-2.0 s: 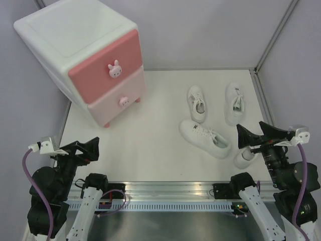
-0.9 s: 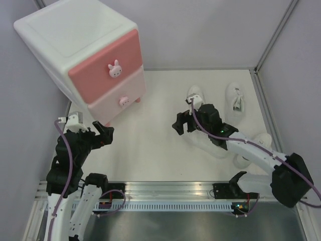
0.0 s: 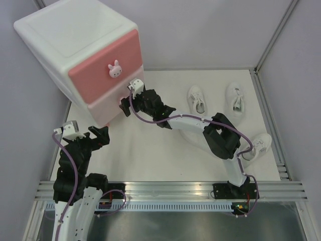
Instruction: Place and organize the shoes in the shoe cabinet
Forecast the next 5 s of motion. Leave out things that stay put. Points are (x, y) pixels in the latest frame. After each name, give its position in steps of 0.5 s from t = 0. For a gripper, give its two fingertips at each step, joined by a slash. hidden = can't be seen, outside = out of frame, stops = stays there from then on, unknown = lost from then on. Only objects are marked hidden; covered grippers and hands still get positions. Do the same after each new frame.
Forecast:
light pink drawer: (118, 97) (117, 97) (122, 101) (127, 106) (131, 111) (135, 115) (136, 118) stops
robot's left gripper: (89, 132)/(106, 127) (89, 132)/(106, 127) (89, 132)/(106, 127) (89, 132)/(106, 126) (89, 132)/(105, 126) (88, 132)/(105, 126) (88, 132)/(105, 126) (88, 132)/(105, 126) (89, 132)/(106, 127) (87, 132)/(104, 127) (85, 136)/(102, 132)
robot's right gripper: (120, 106)/(133, 96) (118, 102)/(126, 96) (122, 105)/(130, 99) (137, 118)/(144, 110) (146, 129)/(153, 122) (152, 138)/(159, 130) (156, 142)/(164, 135) (155, 151)/(165, 139) (161, 148)/(174, 135) (189, 147)/(205, 138) (203, 144)/(221, 143)

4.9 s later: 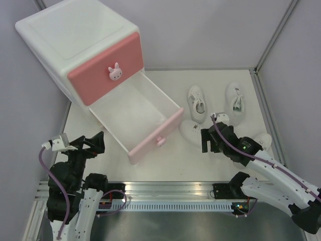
large white sneaker: (205, 139) (206, 139) (211, 141) (218, 125) (205, 103) (157, 105) (141, 110) (134, 108) (131, 111) (130, 116) (128, 118)
robot's right gripper: (203, 145)/(221, 143) (199, 147)/(211, 146) (207, 148)/(208, 148) (215, 137)/(216, 137) (207, 110)/(209, 110) (155, 110)/(156, 109) (140, 118)/(141, 117) (136, 115)/(137, 114) (130, 113)/(131, 112) (130, 122)/(131, 122) (126, 123)/(128, 122)

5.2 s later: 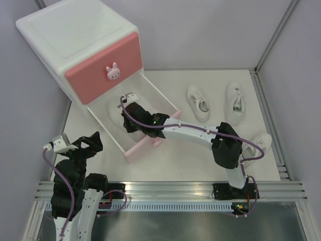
large white sneaker: (234, 104) (234, 104) (234, 104) (234, 104) (234, 104) (234, 104) (234, 104) (235, 104) (235, 104) (217, 88) (168, 88)
robot's right gripper: (125, 125)/(126, 124) (121, 129)/(129, 125) (115, 123)/(130, 117) (130, 113)/(148, 105) (201, 91)/(220, 92) (228, 101)/(242, 106) (225, 105)/(234, 109) (229, 109)/(230, 109) (233, 107)/(233, 107) (212, 96)/(212, 96) (180, 102)/(180, 102)

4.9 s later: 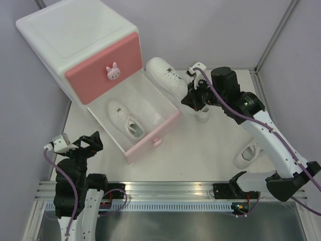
large white sneaker: (172, 86) (142, 102) (136, 109) (132, 108) (129, 106) (133, 106) (139, 104) (141, 106) stops
robot's right gripper: (183, 100)/(183, 100) (157, 114)/(157, 114) (151, 114)/(151, 114) (146, 110)/(146, 110) (144, 106)/(144, 106) (145, 108)/(145, 108) (147, 111)/(147, 111) (148, 113)/(148, 113) (148, 115)/(149, 115) (147, 117)/(147, 117) (145, 118)/(147, 117)

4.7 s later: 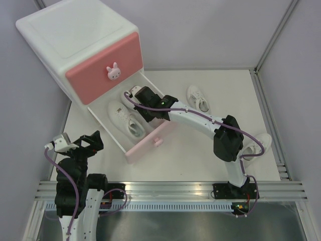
robot's right gripper: (146, 116)/(146, 116) (143, 120)/(148, 115) (142, 115)/(147, 110) (141, 114)/(148, 106) (141, 109)/(154, 98) (154, 116)/(169, 104) (164, 134)/(178, 122) (164, 150)/(177, 139) (156, 149)/(169, 139) (154, 145)/(162, 139) (154, 144)/(162, 137)

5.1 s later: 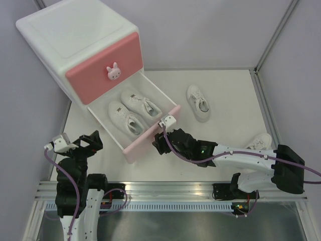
light pink drawer: (133, 116) (131, 115) (128, 111) (122, 105) (118, 100) stops
large white sneaker: (126, 119) (124, 117) (118, 110) (110, 100) hidden hidden hidden hidden hidden hidden hidden
large white sneaker: (141, 106) (138, 102) (133, 97) (125, 89) hidden hidden hidden hidden hidden hidden hidden
robot's right gripper: (153, 142)/(162, 136) (148, 137)/(157, 131) (142, 130)/(151, 123) (131, 116)/(140, 111) (121, 106)/(129, 100) (116, 101)/(130, 93) (117, 96)/(132, 86) (112, 82)/(128, 71) (105, 76)/(121, 66) (107, 73)/(117, 67) (113, 78)/(123, 72)

